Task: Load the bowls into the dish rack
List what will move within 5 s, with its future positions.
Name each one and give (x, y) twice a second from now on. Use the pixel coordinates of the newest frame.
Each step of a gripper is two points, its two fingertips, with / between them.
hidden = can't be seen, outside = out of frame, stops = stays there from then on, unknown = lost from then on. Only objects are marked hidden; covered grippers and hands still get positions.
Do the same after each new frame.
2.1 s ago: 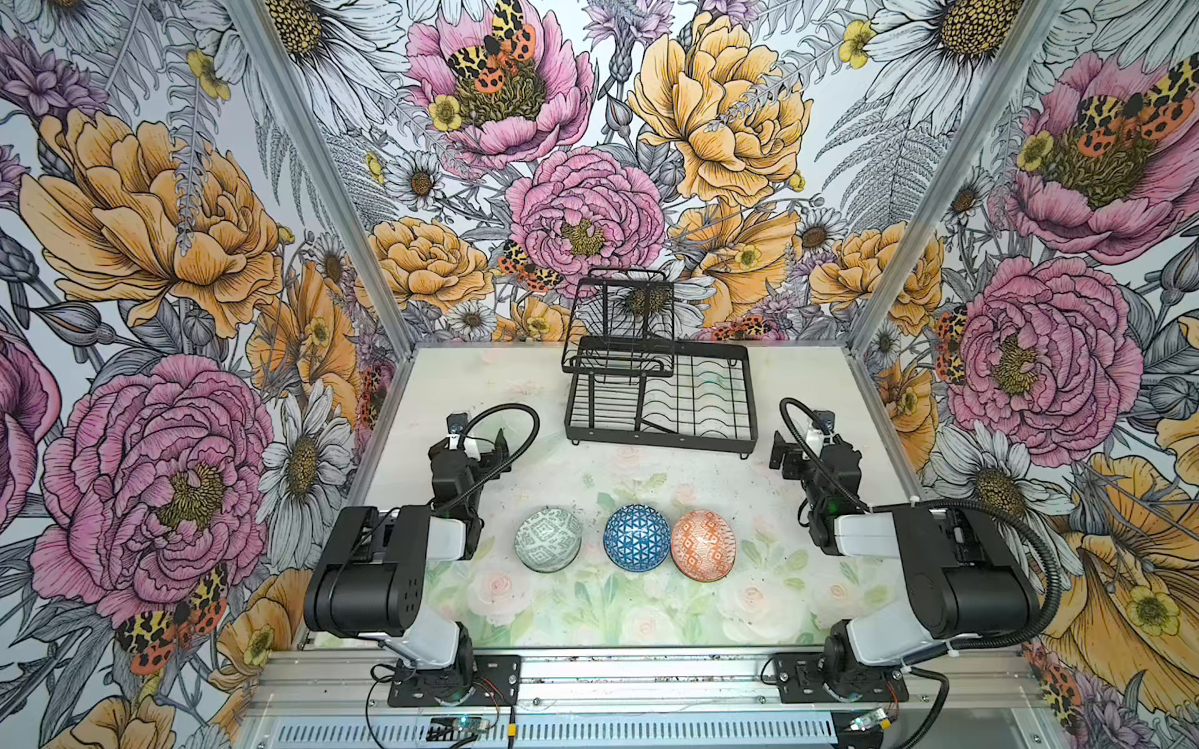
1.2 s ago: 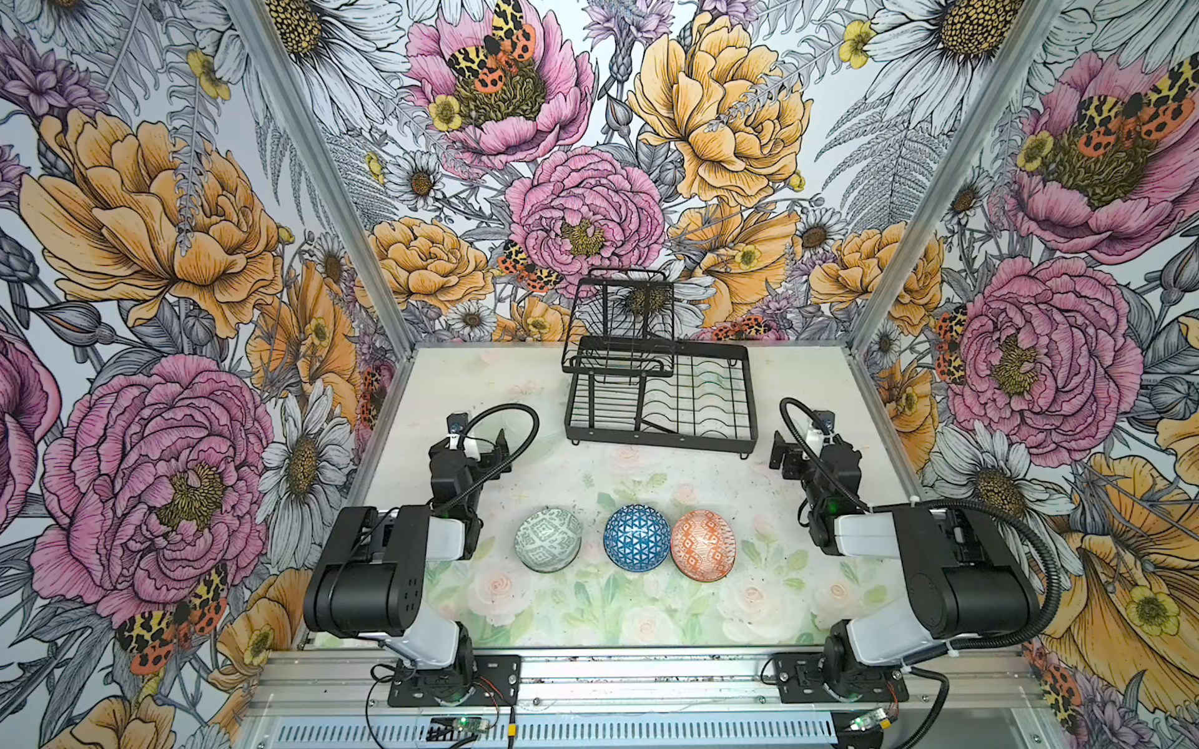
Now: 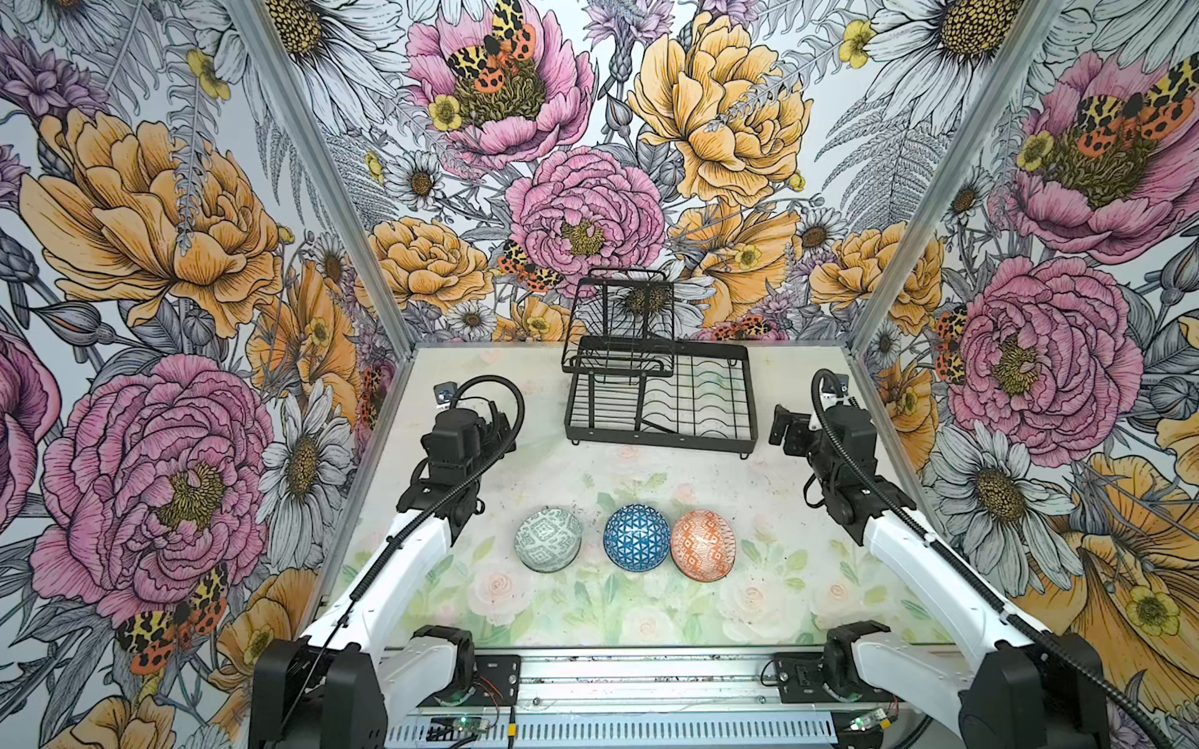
left gripper: (476, 429)/(511, 429) (497, 479)/(532, 478) (509, 515)/(541, 513) (519, 533)/(549, 531) stops
right gripper: (772, 429)/(796, 436) (764, 458)/(786, 465) stops

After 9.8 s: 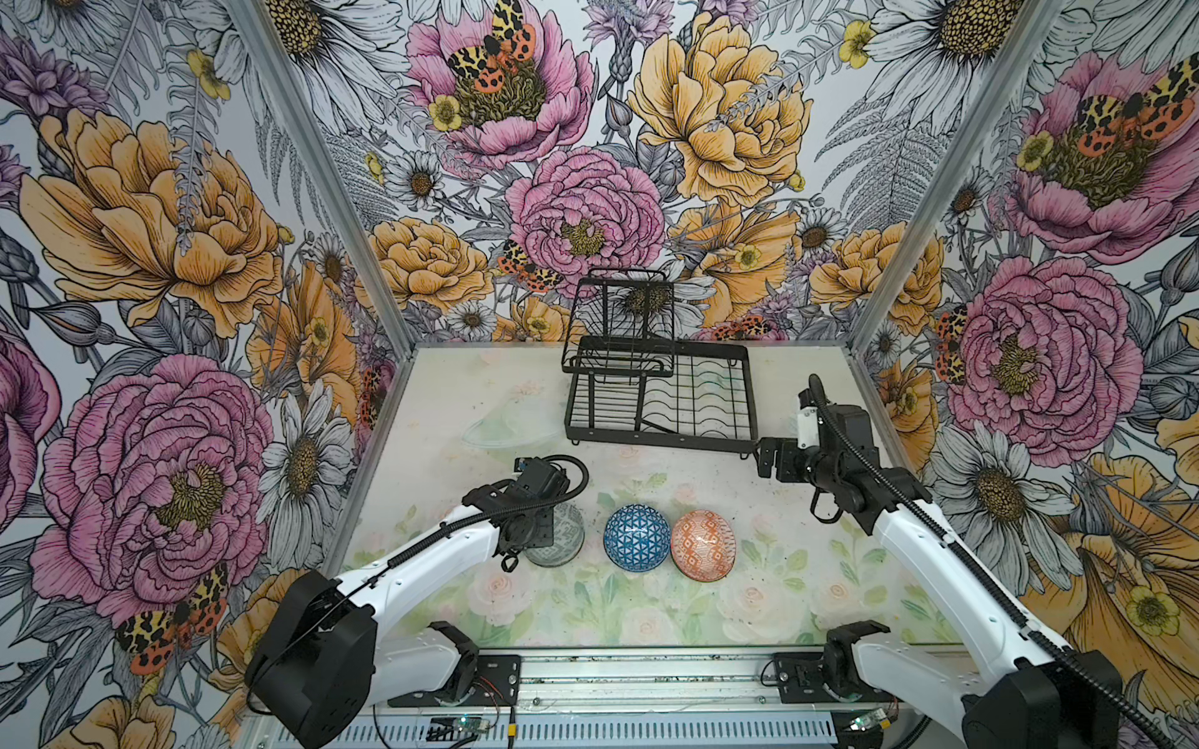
green patterned bowl: (553, 534) (557, 530) (561, 530) (559, 533) (555, 536) (556, 534) (556, 534) (555, 534) (558, 531) (563, 509) (596, 458)
left gripper: (526, 543)/(553, 543) (529, 544)/(555, 544) (531, 546)/(556, 546) (529, 549)/(554, 549) (526, 552)/(551, 552) (526, 550)/(551, 550) (527, 549)/(550, 549) (530, 548)/(547, 548) (537, 543)/(548, 543) (541, 522)/(551, 522) (572, 471)/(581, 471)
right gripper: (759, 464)/(781, 470) (759, 464)/(781, 470) (759, 464)/(781, 470) (759, 464)/(781, 470) (759, 464)/(781, 470) (759, 464)/(781, 470) (759, 464)/(781, 470) (759, 464)/(781, 470) (758, 463)/(781, 470) (748, 452)/(769, 465) (712, 429)/(730, 455)

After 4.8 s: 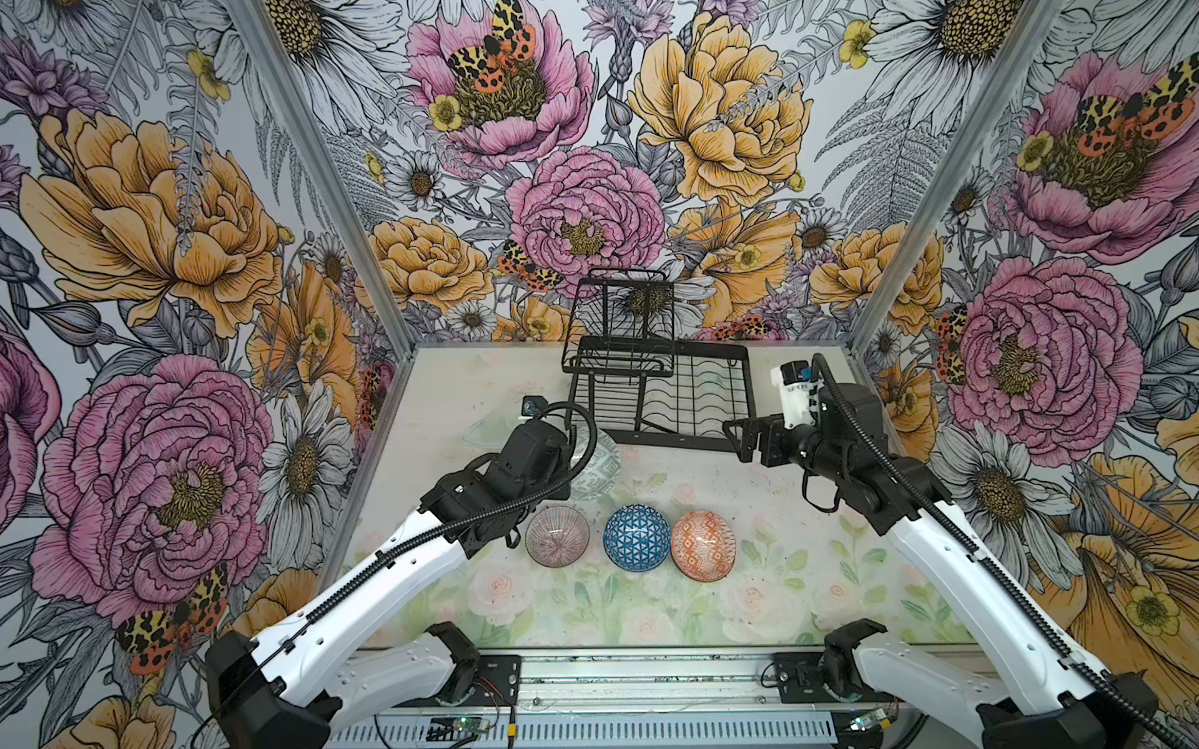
green patterned bowl: (585, 463) (620, 448) (652, 438) (674, 436) (706, 418) (717, 401) (714, 384) (694, 370) (674, 363) (658, 359) (654, 358)
left gripper: (560, 476)/(570, 476) (595, 462)/(603, 462) (625, 450)/(633, 450) (643, 448)/(652, 449) (621, 446)/(633, 467) (611, 441)/(623, 468) (605, 435)/(617, 463) (602, 429)/(613, 455) stops
right gripper: (723, 429)/(742, 455) (691, 430)/(705, 456) (672, 430)/(683, 455) (693, 434)/(697, 448) (720, 422)/(725, 432) (726, 406)/(733, 413) (722, 388)/(729, 393) (706, 374)/(714, 380) (688, 369)/(695, 375) (674, 367)/(679, 373) (666, 365)/(672, 376)

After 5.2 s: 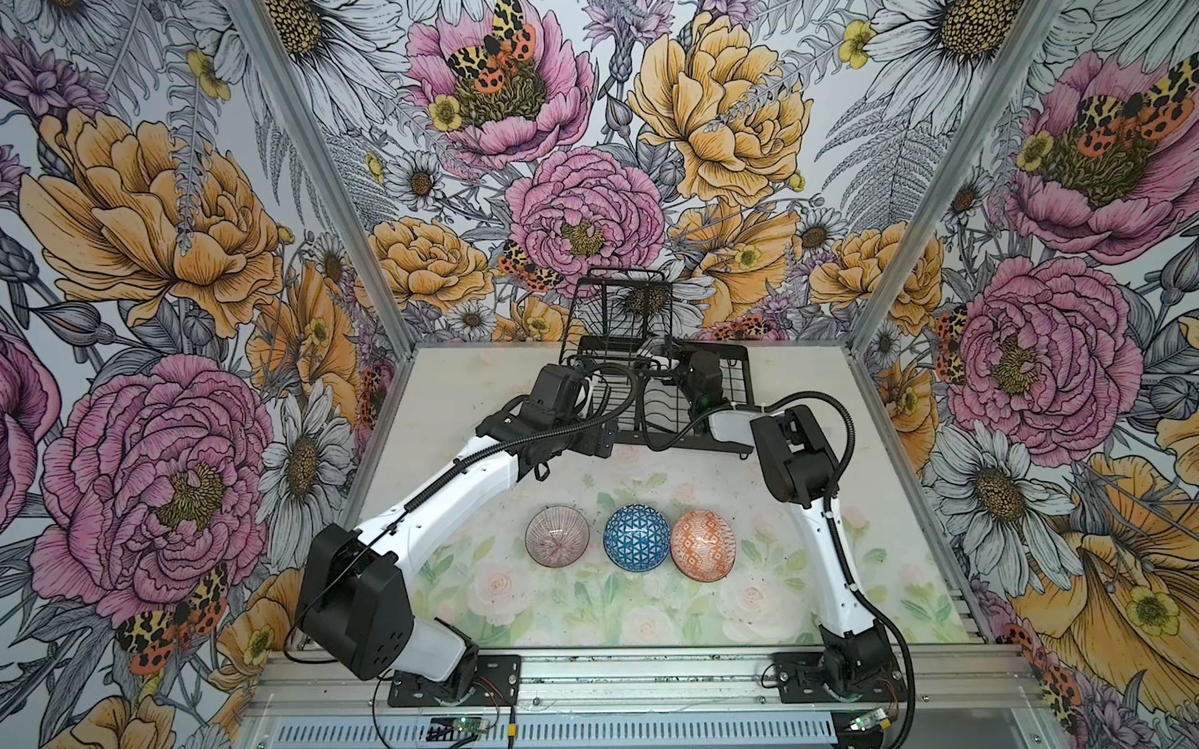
left gripper: (599, 427)/(611, 453) (597, 430)/(608, 456) (588, 442)/(601, 467) (587, 451)/(602, 473) (589, 478)/(606, 497) (594, 516)/(616, 527) (590, 536)/(611, 545) (594, 539)/(615, 547) stops
right gripper: (663, 363)/(671, 378) (661, 372)/(676, 383) (683, 385)/(698, 398) (699, 405)/(714, 421) (708, 415)/(721, 438) (708, 429)/(721, 455) stops

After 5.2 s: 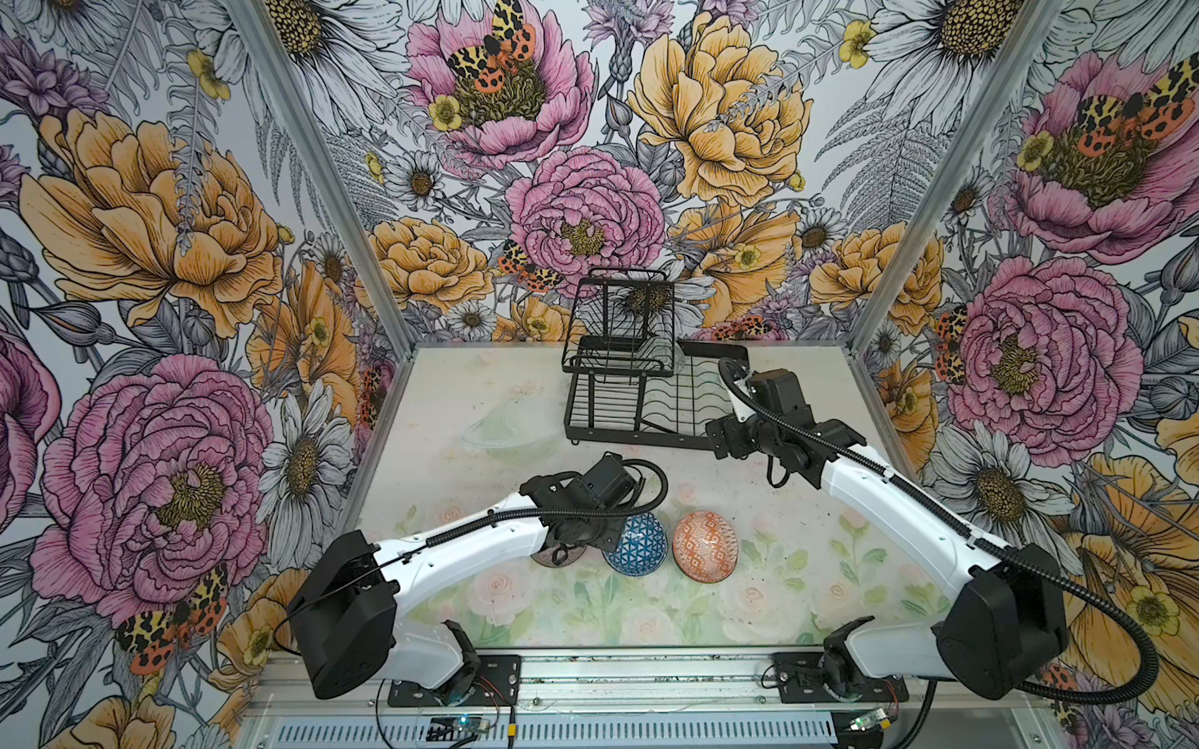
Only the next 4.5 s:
blue patterned bowl: (633, 543) (634, 543) (636, 544) (636, 543) (635, 525) (640, 472) (656, 430) (673, 418) (690, 413) (715, 403)
left gripper: (599, 543)/(618, 549) (601, 546)/(618, 551) (604, 549)/(617, 552) (606, 547)/(614, 549) (606, 532)/(613, 534) (612, 486)/(620, 488) (627, 447)/(634, 449) (641, 436)/(649, 439) (650, 428)/(661, 439) (651, 422)/(663, 451)
right gripper: (706, 431)/(719, 457) (706, 431)/(719, 457) (706, 431)/(719, 457) (706, 431)/(719, 457) (705, 430)/(719, 456) (694, 427)/(710, 455) (681, 424)/(696, 451) (684, 419)/(694, 442) (700, 416)/(707, 430) (728, 404)/(734, 413)

